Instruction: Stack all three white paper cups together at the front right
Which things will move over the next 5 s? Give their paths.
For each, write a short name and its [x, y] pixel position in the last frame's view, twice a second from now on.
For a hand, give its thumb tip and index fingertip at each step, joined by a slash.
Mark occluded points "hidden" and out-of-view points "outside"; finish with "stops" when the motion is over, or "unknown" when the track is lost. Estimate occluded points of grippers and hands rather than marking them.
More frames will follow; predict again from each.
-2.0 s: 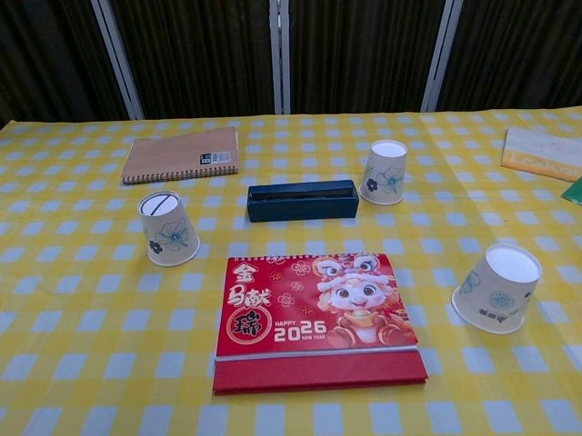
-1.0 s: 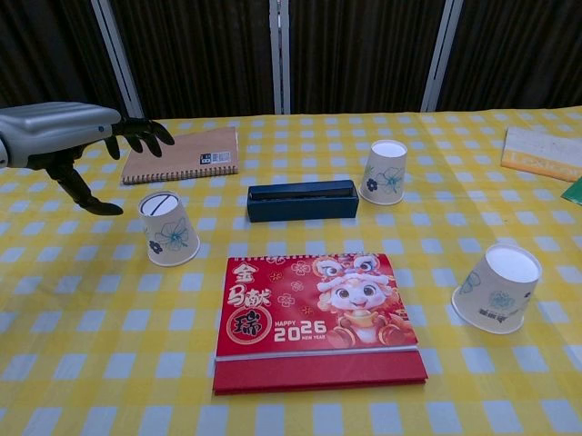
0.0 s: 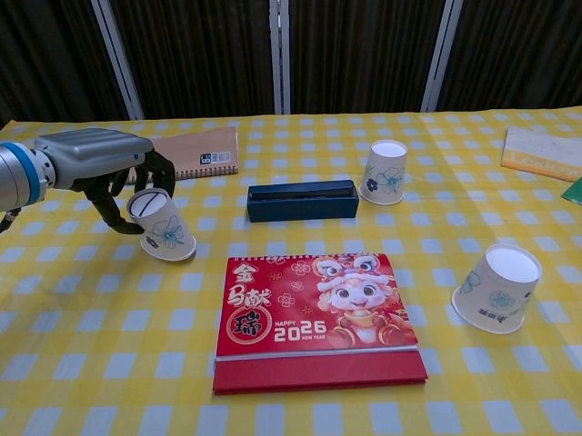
white floral paper cup with black line on base: [162, 224] [220, 167] [334, 249] [338, 292] [341, 293] [341, 293] [341, 293] [341, 293] [341, 293] [345, 292] [372, 247]
left robot hand: [144, 231]/[169, 197] [198, 174]/[229, 138] [312, 253]/[355, 213] [317, 293]/[363, 257] [299, 233]/[394, 135] [93, 158]/[140, 48] outside outside outside outside outside
right robot hand: outside outside outside outside outside outside [580, 173]/[506, 101] [476, 257]/[377, 181] [410, 296]/[318, 227] [383, 302]/[315, 252] [396, 247]/[354, 206]

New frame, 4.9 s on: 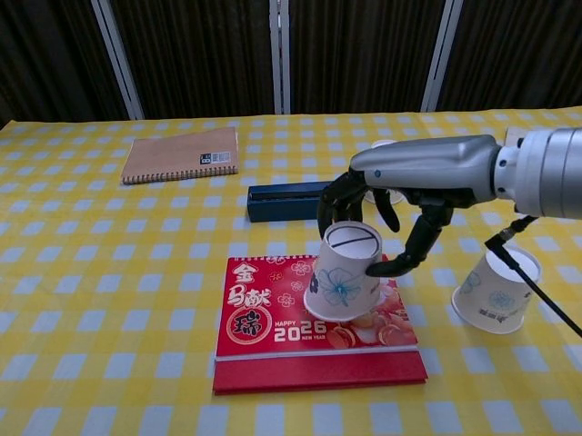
white floral paper cup with black line on base: [345, 272] [483, 151] [528, 206] [530, 224] [526, 230] [503, 280] stops
right robot hand: [366, 272]/[324, 238] [512, 150]/[476, 80] [563, 207]/[513, 167] [564, 225]/[512, 189] [561, 232]/[507, 197] [567, 233]/[498, 191] [553, 161]/[493, 123] [458, 147]/[417, 92] [406, 171]/[376, 127] [398, 169]/[377, 138] [398, 165]/[385, 139]

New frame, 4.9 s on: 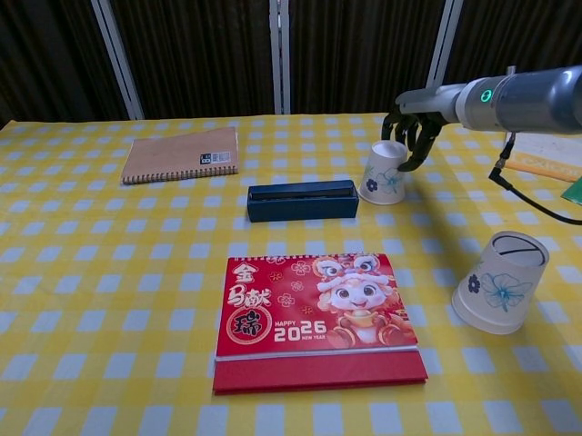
white floral paper cup with plain base: [385, 173] [381, 154] [426, 126] [532, 167] [554, 195] [550, 211] [547, 224] [540, 222] [515, 258] [501, 278] [499, 282]
right robot hand: [398, 169]/[385, 143] [397, 151]/[385, 124] [452, 121]/[426, 85] [558, 161]/[534, 123] [580, 193]/[556, 152] [580, 211]/[550, 168] [580, 225]/[545, 181] [580, 223]/[537, 179] [580, 226]/[516, 186] [580, 223]/[525, 181] outside

